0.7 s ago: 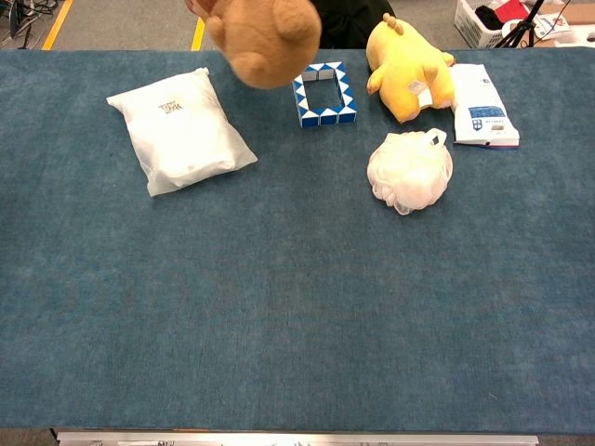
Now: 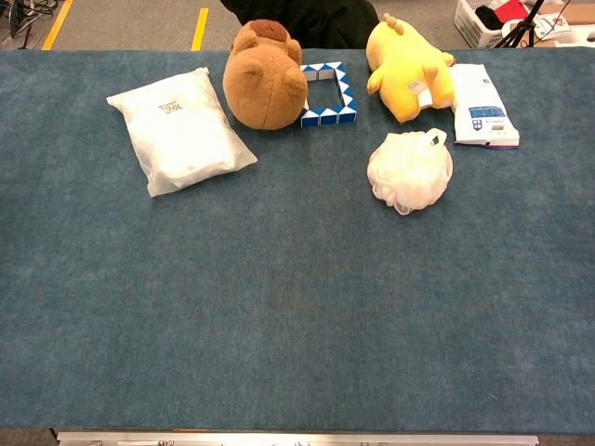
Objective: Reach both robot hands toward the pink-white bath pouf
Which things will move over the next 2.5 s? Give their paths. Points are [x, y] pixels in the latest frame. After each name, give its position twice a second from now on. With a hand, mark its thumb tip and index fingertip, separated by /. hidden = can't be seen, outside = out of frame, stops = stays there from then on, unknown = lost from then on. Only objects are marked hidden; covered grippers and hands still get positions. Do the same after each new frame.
right robot hand: outside outside outside [570, 152]/[569, 145] [476, 155]/[474, 147] [421, 157]/[419, 148]

